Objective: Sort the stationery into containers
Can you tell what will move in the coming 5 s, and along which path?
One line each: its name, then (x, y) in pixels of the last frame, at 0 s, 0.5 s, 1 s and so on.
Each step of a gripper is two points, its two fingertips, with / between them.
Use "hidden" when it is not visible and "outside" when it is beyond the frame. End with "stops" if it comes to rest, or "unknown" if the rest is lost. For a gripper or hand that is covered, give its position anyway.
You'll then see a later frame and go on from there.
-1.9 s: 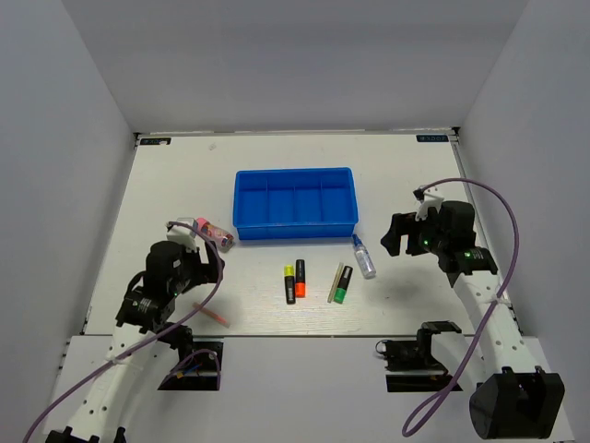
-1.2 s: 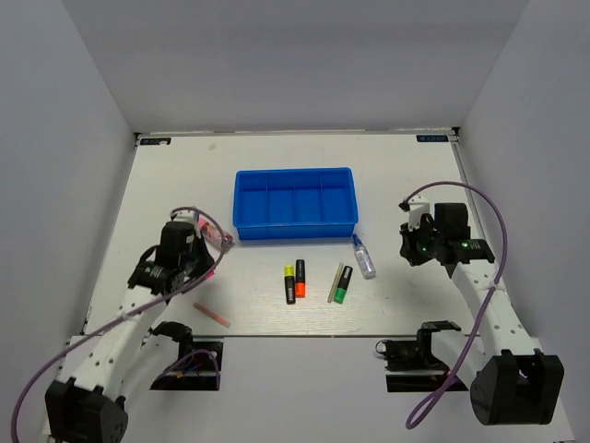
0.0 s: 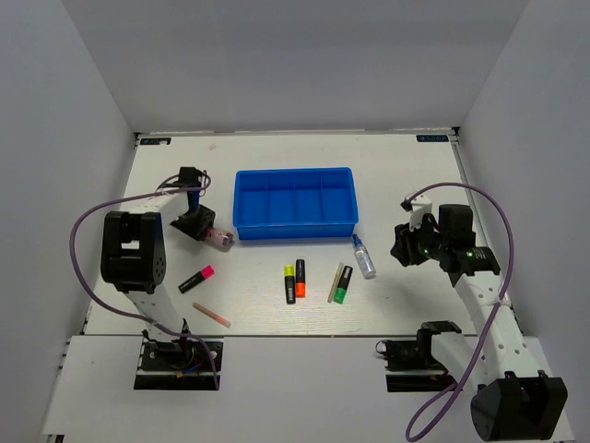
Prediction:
pink-capped bottle: (215, 235) (204, 218) (235, 176) (253, 189) (253, 197) (258, 203) (253, 203) stops
clear bottle with blue cap: (363, 257) (363, 257) (363, 257) (363, 257) (363, 257) (363, 257) (364, 256) (371, 255) (372, 255) (321, 216) (284, 186)
robot's left gripper: (201, 238)/(208, 227) (191, 223)/(202, 213) (235, 162)/(246, 158) (252, 178)/(265, 178) (246, 184)/(265, 185) (247, 193)/(251, 193) (198, 253)/(228, 253) (192, 257)/(223, 256) (192, 257)/(222, 257) (192, 260)/(216, 259) (185, 266)/(209, 267)
robot's right gripper: (392, 251)/(403, 246) (391, 252)/(403, 245) (393, 251)/(395, 250) (390, 253)/(397, 249) (384, 257)/(403, 247) (375, 262)/(386, 256) (358, 261)/(372, 253) (365, 254)/(375, 249) (376, 269)/(383, 264) (318, 221)/(322, 216) (277, 186)/(285, 185)

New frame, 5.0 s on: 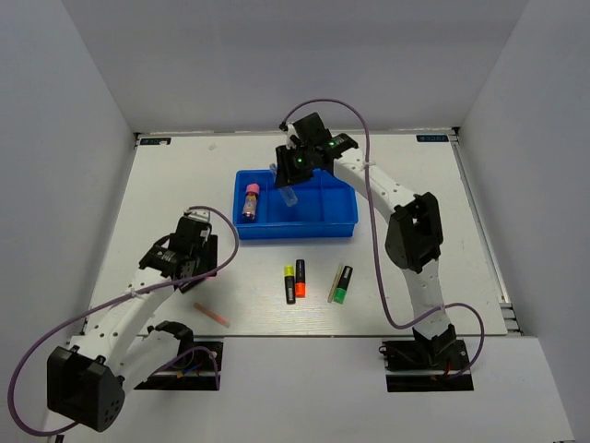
clear bottle with blue cap: (284, 186) (285, 192) (276, 201) stops
pink highlighter: (196, 279) (196, 279) (196, 279) (197, 279) (199, 269) (242, 227) (295, 191) (305, 199) (313, 205) stops
robot's left gripper: (185, 266)/(209, 267) (186, 267)/(211, 273) (188, 270)/(205, 275) (195, 275)/(204, 277) (194, 273)/(203, 275) (230, 204)/(239, 205) (297, 185)/(304, 185) (307, 188)/(319, 185) (307, 191)/(317, 190) (280, 263)/(297, 267) (271, 270)/(289, 271)
robot's right gripper: (277, 186)/(285, 185) (279, 191)/(287, 191) (273, 192)/(285, 192) (294, 196)/(305, 197) (313, 216)/(324, 212) (333, 239)/(333, 239) (344, 238)/(344, 238) (346, 237)/(350, 235) (352, 261)/(358, 259) (360, 284)/(354, 270) (360, 284)/(355, 279)

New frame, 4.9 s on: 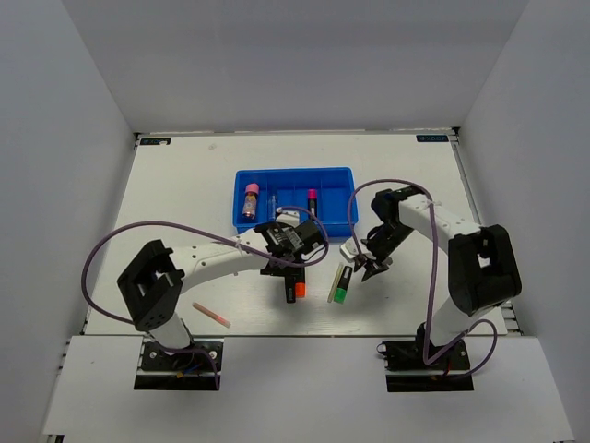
green highlighter: (343, 284) (341, 284) (339, 283) (339, 283) (339, 283) (339, 283) (339, 283) (338, 281) (326, 255) (316, 209) (310, 184)
thin pale yellow pen: (336, 282) (326, 280) (318, 279) (313, 278) (308, 278) stops
robot's left gripper: (271, 269)/(289, 271) (262, 269)/(280, 269) (238, 277)/(257, 275) (230, 280)/(249, 278) (226, 286)/(245, 284) (226, 289)/(244, 287) (223, 292)/(241, 289) (221, 293)/(239, 290) (223, 293)/(241, 290) (232, 290)/(248, 288) (242, 287)/(258, 286)
robot's right gripper: (361, 281)/(355, 274) (355, 286)/(347, 279) (350, 284)/(341, 277) (338, 262)/(338, 262) (344, 291)/(348, 287) (335, 282)/(348, 272) (331, 283)/(342, 275) (332, 282)/(338, 278) (317, 253)/(322, 248) (298, 188)/(304, 185) (308, 179)/(315, 178)

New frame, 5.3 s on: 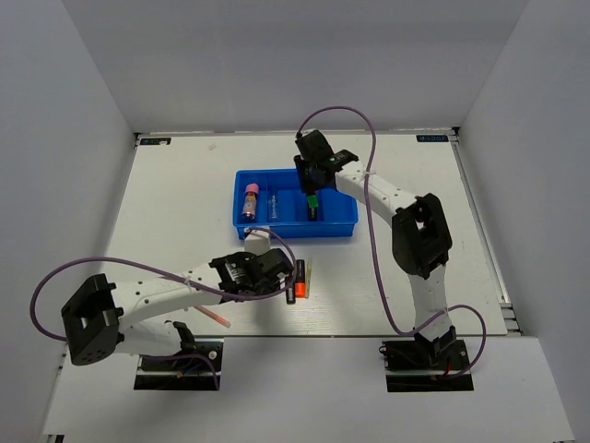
green highlighter: (311, 190) (302, 206) stops
yellow highlighter: (289, 284) (289, 284) (288, 282) (288, 280) (287, 280) (302, 224) (312, 194) (309, 207) (309, 208) hidden (309, 208)
thin pale yellow pen: (308, 278) (308, 278) (308, 278) (310, 276) (317, 279) (316, 279) (315, 278) (316, 278) stops
robot's left gripper: (258, 281)/(274, 281) (276, 279)/(292, 279) (279, 277)/(290, 277) (280, 276)/(293, 276) (283, 277)/(291, 276) (307, 223)/(316, 224) (304, 198)/(312, 198) (301, 196)/(313, 195) (230, 232)/(257, 229) (184, 298)/(210, 287) (184, 307)/(208, 293)
robot's right gripper: (305, 187)/(313, 185) (317, 197)/(317, 197) (354, 199)/(354, 199) (361, 221)/(361, 221) (357, 225)/(370, 221) (356, 248)/(365, 243) (348, 262)/(360, 254) (345, 265)/(352, 261) (306, 268)/(317, 261) (295, 269)/(308, 261) (300, 269)/(309, 265)

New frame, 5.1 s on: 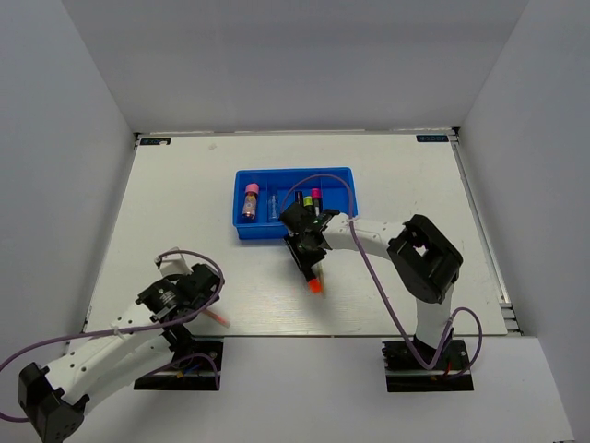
orange highlighter: (309, 275) (309, 278) (300, 227) (307, 190) (301, 197) stops
thin pale yellow pen: (321, 276) (356, 264) (381, 257) hidden hidden (412, 249) (410, 248) (412, 247) (408, 248) (395, 243) (365, 189)
robot's left gripper: (183, 307)/(208, 294) (186, 315)/(209, 300) (192, 316)/(215, 301) (192, 316)/(215, 301) (191, 317)/(214, 302) (193, 314)/(216, 300) (196, 316)/(219, 302) (196, 317)/(219, 303) (195, 317)/(219, 303) (196, 318)/(218, 305) (198, 318)/(216, 308)
robot's right gripper: (301, 269)/(308, 265) (300, 270)/(305, 267) (290, 219)/(295, 215) (301, 183)/(307, 179) (310, 179)/(321, 172) (391, 219)/(401, 214) (399, 242)/(411, 236) (404, 246)/(415, 243) (409, 243)/(409, 243) (393, 239)/(393, 239) (363, 183)/(363, 183)

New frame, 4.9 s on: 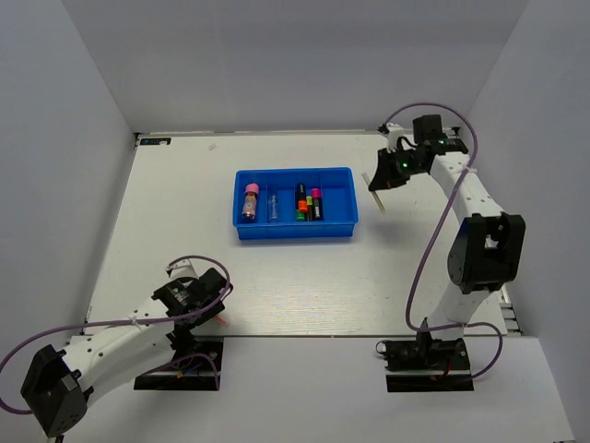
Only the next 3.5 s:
thin pale yellow pen: (373, 192) (348, 192) (339, 205) stops
thin salmon pen: (211, 315) (211, 313) (212, 311) (243, 283) (307, 229) (338, 205) (333, 200) (324, 205)
robot's left gripper: (198, 318)/(216, 307) (199, 318)/(215, 309) (209, 312)/(212, 311) (226, 304)/(229, 303) (319, 208)/(322, 208) (337, 201)/(340, 200) (331, 195)/(349, 192) (307, 213)/(335, 219)
robot's right gripper: (370, 189)/(370, 189) (339, 192)/(339, 192) (331, 198)/(343, 195) (350, 201)/(359, 197) (380, 246)/(386, 243) (383, 245)/(390, 242) (374, 250)/(395, 240) (378, 247)/(403, 238)

